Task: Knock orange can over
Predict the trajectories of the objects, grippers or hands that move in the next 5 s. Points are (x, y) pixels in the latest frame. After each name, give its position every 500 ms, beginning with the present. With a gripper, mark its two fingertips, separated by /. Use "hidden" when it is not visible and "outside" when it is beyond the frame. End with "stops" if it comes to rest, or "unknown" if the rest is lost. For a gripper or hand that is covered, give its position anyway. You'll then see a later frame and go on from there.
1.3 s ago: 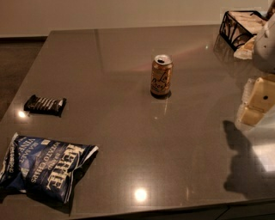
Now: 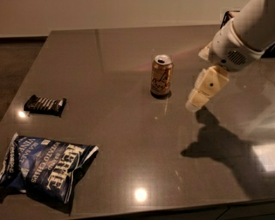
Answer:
orange soda can: (162, 76) (162, 76) (162, 76) (162, 76) (163, 74) (163, 73) (167, 77) (173, 86) (175, 96) (170, 101) (165, 106)
robot gripper: (190, 108)/(201, 55) (175, 101)/(186, 56) (159, 94)/(171, 58) (150, 88)/(162, 61) (153, 84)/(162, 63) (155, 80)/(162, 66) (160, 83)/(165, 71) (167, 94)/(171, 81) (171, 107)/(173, 92) (167, 113)/(169, 97) (163, 119)/(165, 103)

